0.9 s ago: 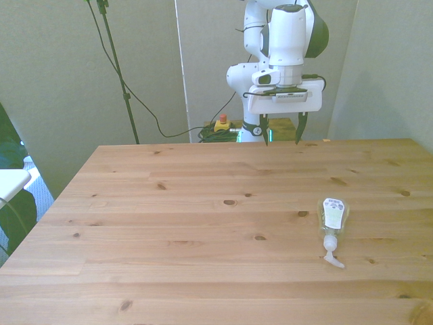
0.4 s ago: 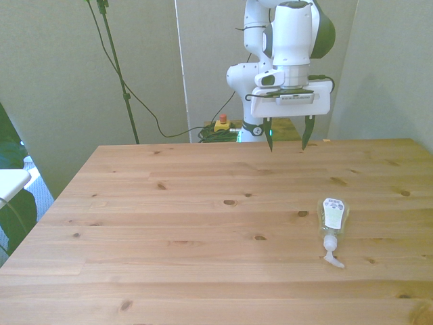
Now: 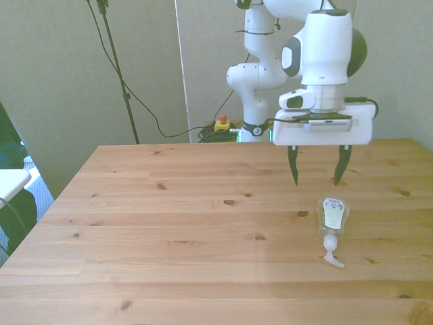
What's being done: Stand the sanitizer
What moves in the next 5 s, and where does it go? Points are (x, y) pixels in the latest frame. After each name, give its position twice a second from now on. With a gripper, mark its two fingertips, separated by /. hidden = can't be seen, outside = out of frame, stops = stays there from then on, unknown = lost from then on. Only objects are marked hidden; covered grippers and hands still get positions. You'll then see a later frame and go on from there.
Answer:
clear sanitizer pump bottle: (333, 225) (333, 225) (332, 225) (332, 225) (332, 225) (337, 226) (341, 227) (350, 224) (357, 222) (360, 220) (361, 218)
robot gripper: (296, 186)/(335, 186) (331, 236)/(376, 238) (326, 254)/(371, 260) (321, 256)/(363, 262) (322, 256)/(351, 261) (328, 252)/(351, 256) (335, 249)/(352, 250) (347, 226)/(362, 229) (357, 210)/(372, 213) (363, 201)/(377, 204) (363, 198)/(380, 202)

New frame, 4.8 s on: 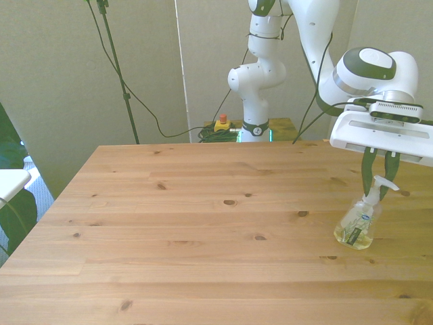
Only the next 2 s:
robot gripper: (366, 197)/(380, 201) (359, 198)/(381, 204) (351, 200)/(381, 208) (348, 199)/(389, 208) (341, 185)/(380, 190)

